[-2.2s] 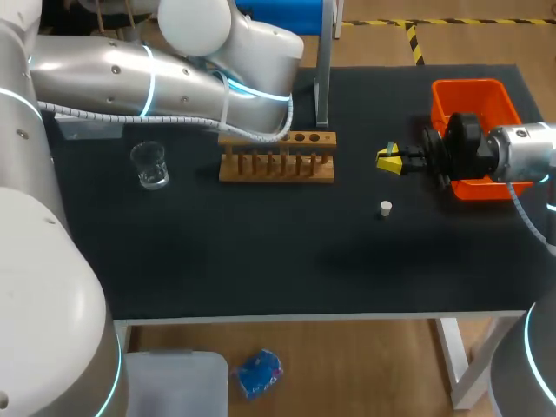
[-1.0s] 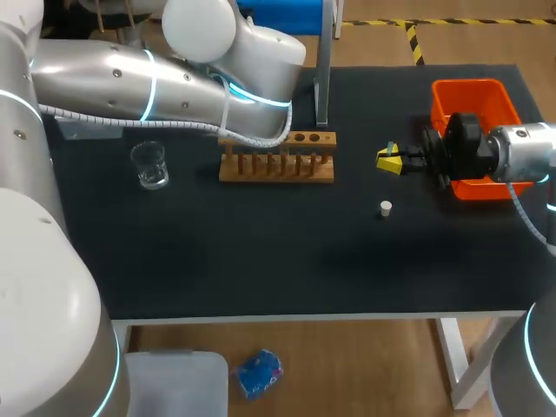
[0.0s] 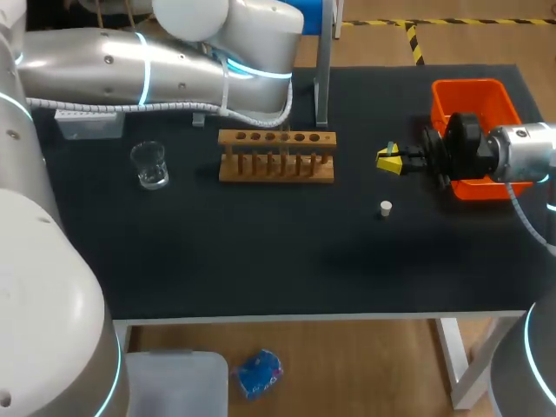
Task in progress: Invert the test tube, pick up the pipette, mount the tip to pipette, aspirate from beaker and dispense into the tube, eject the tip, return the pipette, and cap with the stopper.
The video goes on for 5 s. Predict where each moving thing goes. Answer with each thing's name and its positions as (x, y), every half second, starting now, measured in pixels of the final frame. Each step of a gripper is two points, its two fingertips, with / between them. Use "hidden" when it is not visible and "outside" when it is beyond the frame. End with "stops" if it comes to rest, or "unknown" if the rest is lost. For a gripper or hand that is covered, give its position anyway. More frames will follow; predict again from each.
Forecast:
white and blue pipette: hidden hidden hidden (171, 28) (199, 27) (226, 38) (236, 43) (271, 47) (299, 63) (308, 81) (309, 84)
robot's left gripper: outside outside outside outside outside (232, 1)/(237, 10) (246, 7)/(248, 16) (274, 12)/(273, 22) (322, 31)/(318, 41) (322, 62)/(318, 72) (321, 67)/(318, 78)

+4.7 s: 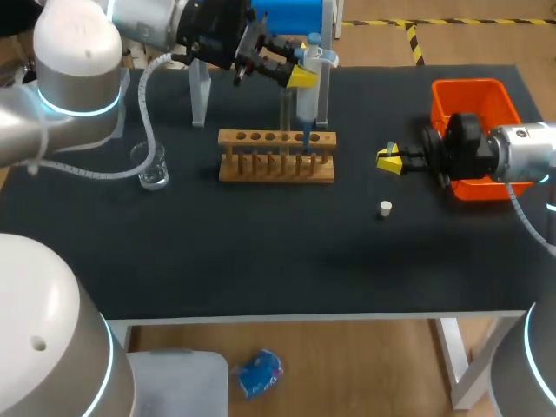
white and blue pipette: (309, 88) (308, 82) (308, 76) stops
translucent blue pipette tip: (389, 155) (389, 155) (389, 155) (363, 153) (336, 151) (316, 154) (306, 154) (303, 152) stops
robot's left gripper: (321, 65)/(318, 76) (321, 59)/(318, 70) (321, 53)/(317, 64) stops
robot's right gripper: (375, 161)/(374, 159) (375, 161)/(374, 159) (375, 161)/(374, 159) (361, 145)/(361, 143) (326, 154)/(325, 151) (305, 160)/(304, 157) (294, 159)/(293, 157) (290, 156)/(290, 154) stops

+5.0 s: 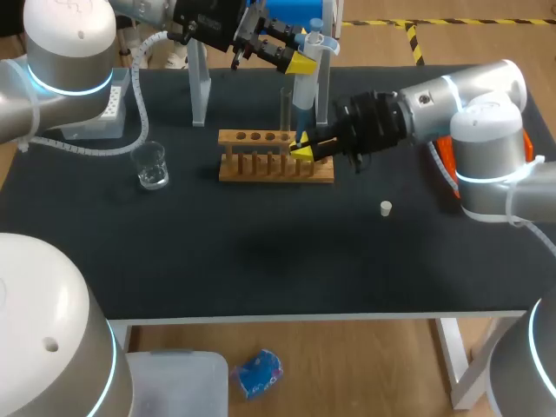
white and blue pipette: (308, 76) (308, 76) (308, 75) (308, 74) (308, 75) (308, 74) (309, 70) (309, 72) (308, 76) (308, 76) (290, 70)
translucent blue pipette tip: (300, 150) (299, 151) (299, 152) (300, 151) (299, 152) (300, 151) (301, 147) (300, 148) (299, 151) (299, 151) (284, 148)
robot's right gripper: (288, 154)/(287, 152) (287, 156)/(286, 154) (287, 157)/(286, 154) (288, 153)/(287, 151) (286, 153)/(286, 150) (286, 152)/(286, 149) (288, 148)/(287, 145) (291, 140)/(289, 130) (305, 164)/(296, 125) (325, 190)/(318, 153) (326, 191)/(318, 154)

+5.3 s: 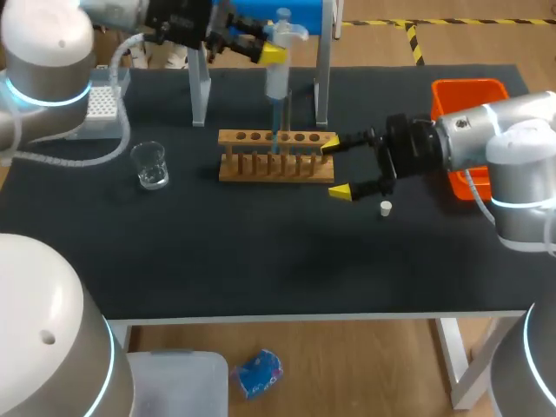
white and blue pipette: (279, 67) (223, 65) (167, 64) (156, 64) (156, 64) (156, 64) (156, 64) (156, 64) (156, 64) (153, 65) (146, 66)
translucent blue pipette tip: (275, 146) (225, 143) (175, 140) (165, 139) (165, 140) (165, 140) (165, 140) (165, 140) (165, 140) (164, 140) (160, 142)
robot's left gripper: (288, 42)/(287, 52) (204, 47)/(203, 58) (162, 40)/(161, 50) (162, 41)/(161, 51) (163, 41)/(161, 51) (163, 41)/(161, 51) (163, 41)/(161, 51) (162, 41)/(161, 51) (162, 41)/(161, 51) (161, 39)/(159, 49) (154, 42)/(152, 52)
robot's right gripper: (326, 191)/(318, 154) (326, 191)/(318, 154) (326, 191)/(318, 154) (326, 191)/(318, 154) (285, 177)/(281, 140) (230, 180)/(234, 145) (193, 192)/(199, 159) (177, 194)/(184, 162) (172, 197)/(180, 164) stops

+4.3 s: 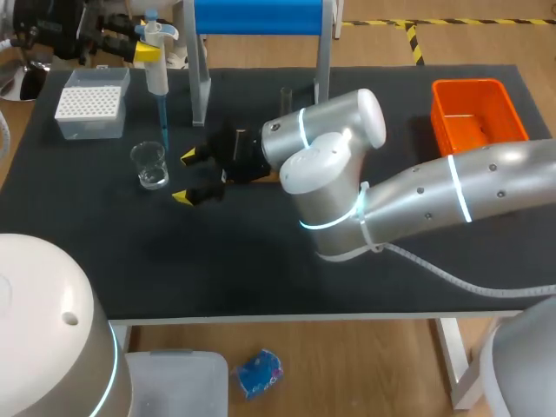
white and blue pipette: (156, 64) (149, 66) (142, 67) (135, 69) (130, 74) (129, 79) (130, 87) (131, 95) stops
translucent blue pipette tip: (165, 140) (162, 141) (158, 143) (155, 144) (149, 149) (149, 152) (150, 158) (151, 163) stops
robot's left gripper: (162, 41)/(161, 51) (155, 39)/(154, 49) (150, 47)/(149, 57) (136, 46)/(135, 55) (131, 51)/(130, 59) (131, 55)/(130, 63) (133, 65)/(132, 73) (134, 73)/(134, 81) (133, 79)/(133, 87) (137, 80)/(137, 87) (133, 77)/(133, 84)

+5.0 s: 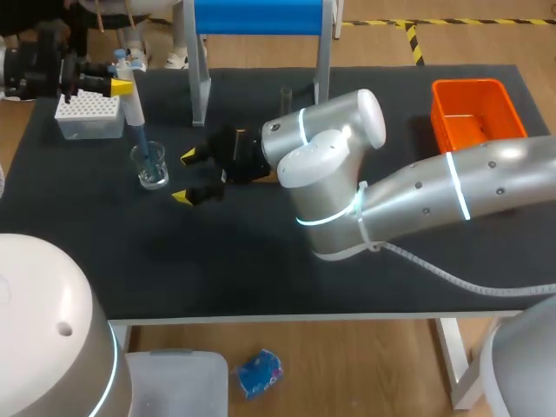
robot's right gripper: (172, 197)/(179, 165) (172, 197)/(179, 165) (172, 197)/(179, 165) (172, 197)/(179, 165) (172, 197)/(179, 165) (172, 197)/(179, 165) (167, 170)/(174, 134) (161, 95)/(166, 57) (164, 79)/(162, 42) (153, 73)/(152, 40) (133, 45)/(133, 40)

